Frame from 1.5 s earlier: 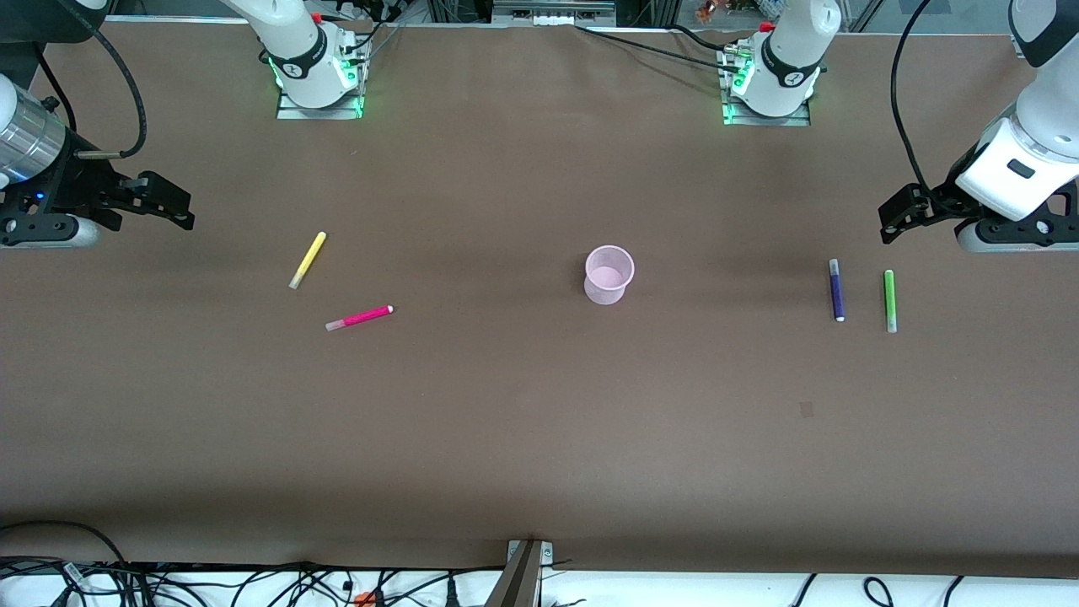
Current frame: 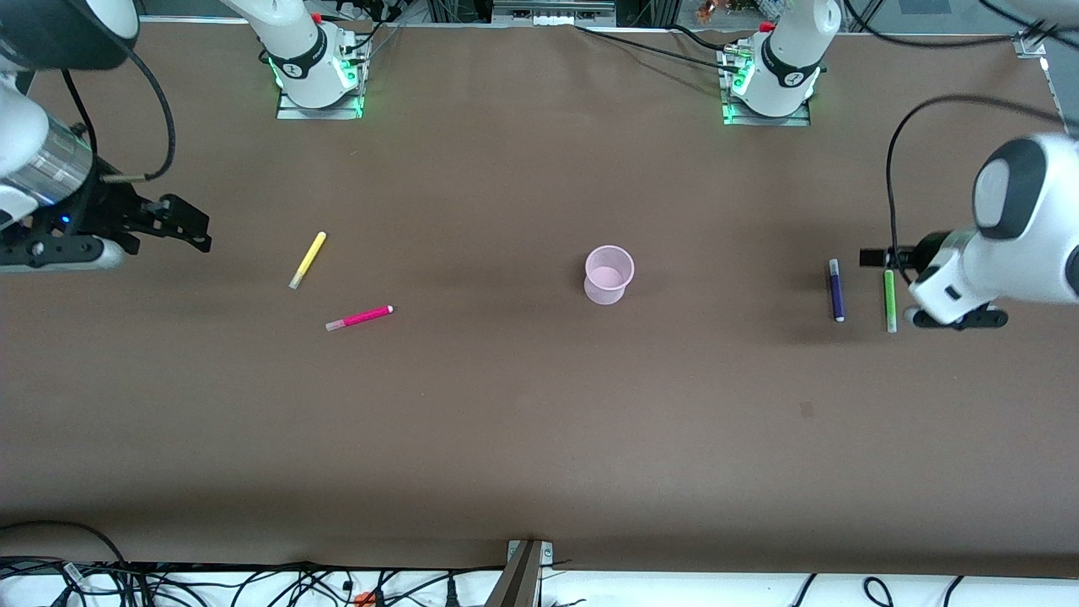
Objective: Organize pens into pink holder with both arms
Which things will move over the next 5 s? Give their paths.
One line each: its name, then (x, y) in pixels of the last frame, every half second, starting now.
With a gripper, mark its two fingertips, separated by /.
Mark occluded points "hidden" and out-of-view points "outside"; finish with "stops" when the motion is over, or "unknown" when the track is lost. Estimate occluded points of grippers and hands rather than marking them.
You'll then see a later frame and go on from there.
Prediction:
purple pen: (836, 290) (836, 290) (836, 290) (836, 290) (829, 291) (788, 289) (699, 279) (630, 268) (620, 267) (610, 267) (604, 266)
robot's left gripper: (864, 257)/(917, 256) (830, 306)/(878, 308) (825, 300)/(861, 304) (826, 312)/(837, 313) (831, 314)/(840, 315) (778, 315)/(785, 319) (658, 279)/(661, 288) (605, 264)/(605, 274) (575, 254)/(575, 264) (586, 214)/(586, 259) (665, 226)/(682, 273)
robot's right gripper: (140, 249)/(205, 247) (194, 278)/(252, 277) (254, 292)/(299, 308) (336, 309)/(365, 340) (373, 312)/(393, 346) (375, 305)/(395, 337) (377, 303)/(394, 331) (374, 303)/(390, 328) (367, 302)/(383, 327) (375, 307)/(385, 324) (380, 311)/(385, 319)

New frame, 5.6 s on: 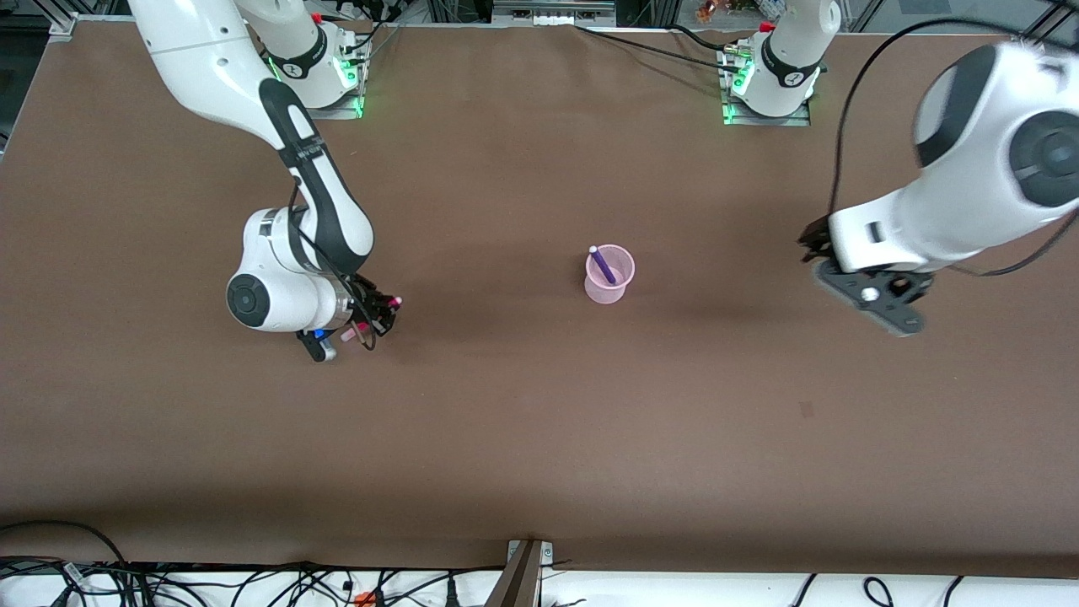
pink pen: (371, 320) (450, 292) (529, 263) (614, 225) (616, 234) (615, 243) (615, 252) (617, 261) (618, 270) stops
robot's left gripper: (807, 257)/(861, 292) (882, 251)/(952, 266) (898, 235)/(966, 243) (899, 236)/(966, 244) (898, 236)/(965, 244) (893, 236)/(960, 245) (886, 237)/(952, 247) stops
robot's right gripper: (388, 302)/(393, 309) (446, 273)/(450, 281) (538, 258)/(540, 268) (639, 221)/(639, 230) (638, 230)/(639, 239) (639, 239)/(640, 248) (634, 242)/(635, 257) (627, 235)/(629, 279) (577, 263)/(591, 300) (464, 257)/(494, 282) (369, 246)/(413, 258)

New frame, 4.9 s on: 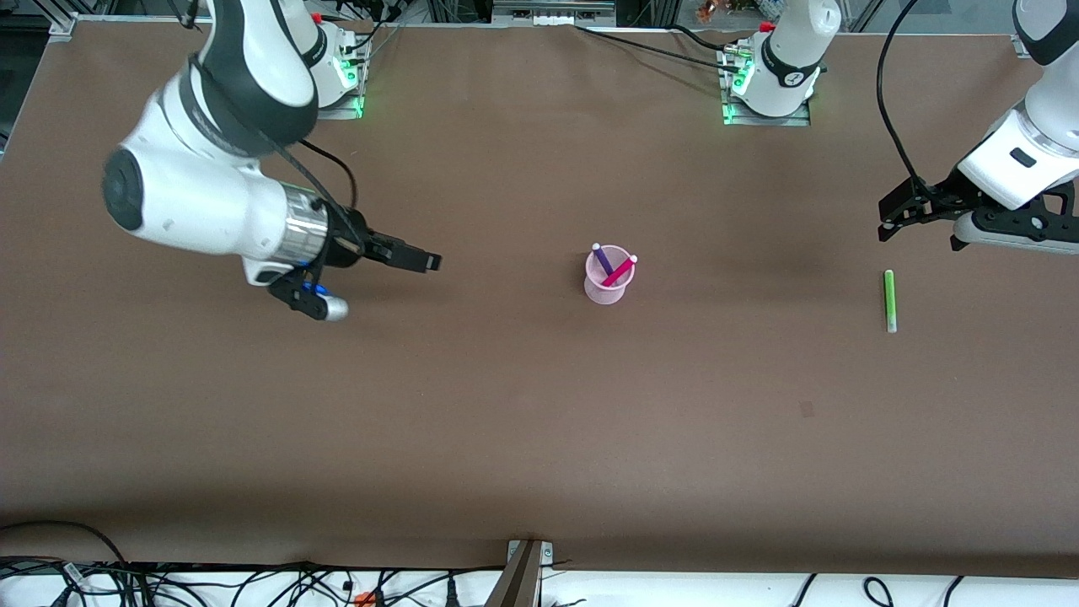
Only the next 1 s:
robot's left gripper: (883, 235)/(949, 244) (875, 244)/(942, 254) (849, 237)/(917, 250)
robot's right gripper: (396, 247)/(436, 263) (269, 247)/(320, 250) (169, 226)/(230, 226)

